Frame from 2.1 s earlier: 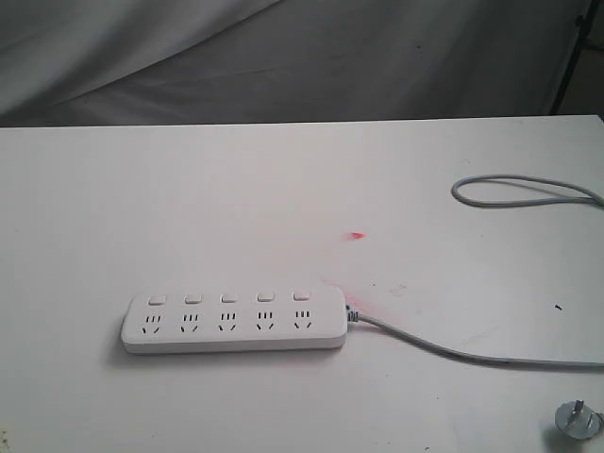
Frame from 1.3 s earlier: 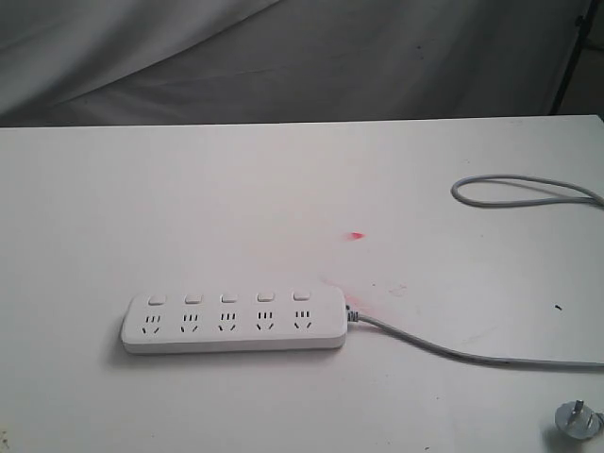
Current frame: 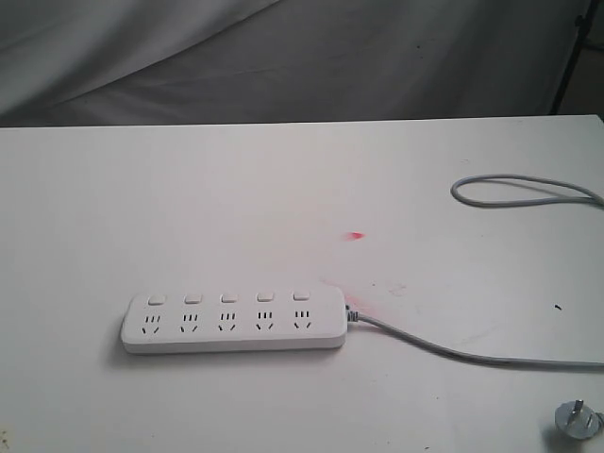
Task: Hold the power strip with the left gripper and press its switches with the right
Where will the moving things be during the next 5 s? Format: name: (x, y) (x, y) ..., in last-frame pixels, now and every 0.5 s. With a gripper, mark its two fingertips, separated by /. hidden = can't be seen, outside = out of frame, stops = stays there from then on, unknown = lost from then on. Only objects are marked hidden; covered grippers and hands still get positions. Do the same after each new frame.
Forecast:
left gripper: outside (59, 248)/(59, 241) (78, 292)/(81, 278) (79, 315)/(89, 256) (102, 329)/(111, 264) (125, 343)/(134, 273) (134, 352)/(144, 282) (139, 357)/(148, 288) (143, 359)/(150, 290) (147, 361)/(153, 291) (147, 356)/(152, 292)

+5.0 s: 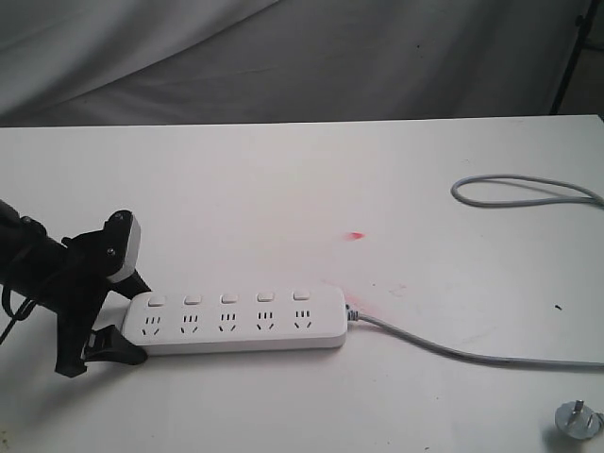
right gripper: outside outside outside outside outside outside (255, 252)/(253, 248) (192, 279)/(190, 275) (167, 278)/(166, 271) (153, 278)/(156, 262) (140, 285)/(141, 277)

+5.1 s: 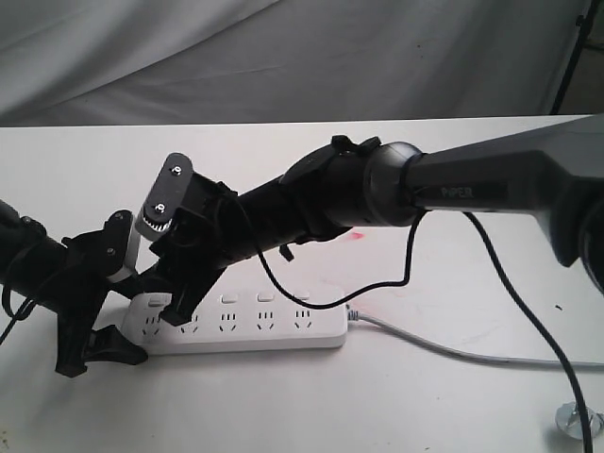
right gripper: (137, 286)/(138, 280) (136, 295)/(137, 290) (138, 294)/(139, 290) (138, 296)/(139, 292) (140, 298)/(141, 294) (143, 299)/(144, 295) (144, 300)/(145, 295) (141, 299)/(142, 294) (149, 290)/(150, 286) (172, 277)/(172, 273) (180, 290)/(179, 286)

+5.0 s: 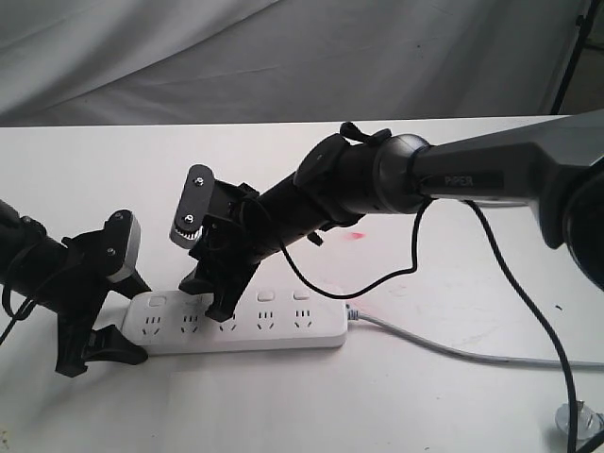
right gripper: (180, 290)/(179, 286) (181, 292)/(181, 288) (180, 294)/(180, 290) (179, 296)/(178, 293) (202, 288)/(201, 285) (219, 283)/(218, 279) (216, 287)/(216, 283) (218, 290)/(218, 286) (218, 292)/(218, 288) stops

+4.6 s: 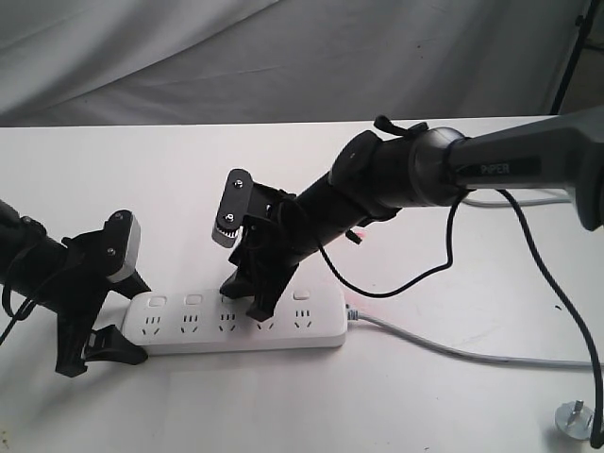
right gripper: (221, 293)/(220, 290) (221, 294)/(221, 291) (245, 275)/(244, 271) (251, 285)/(251, 281) (254, 289)/(254, 285) (249, 292)/(249, 288) (252, 268)/(251, 264) (267, 270)/(266, 266) (284, 280)/(283, 276) (288, 287)/(287, 283) (288, 289)/(287, 286)

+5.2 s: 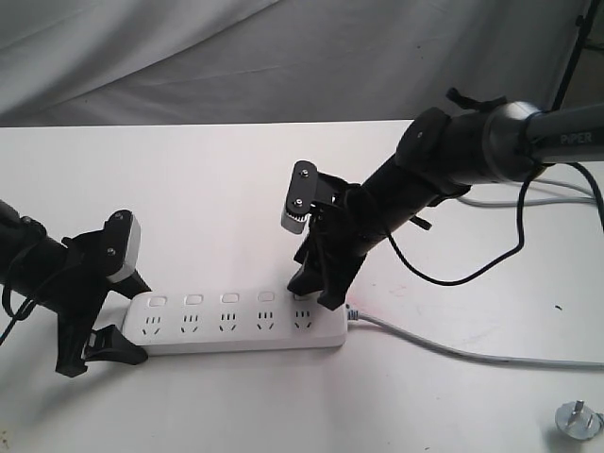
right gripper: (289, 290)/(288, 286) (289, 243)/(287, 239) (337, 198)/(334, 192) (480, 217)/(479, 209) outside outside outside outside outside outside outside

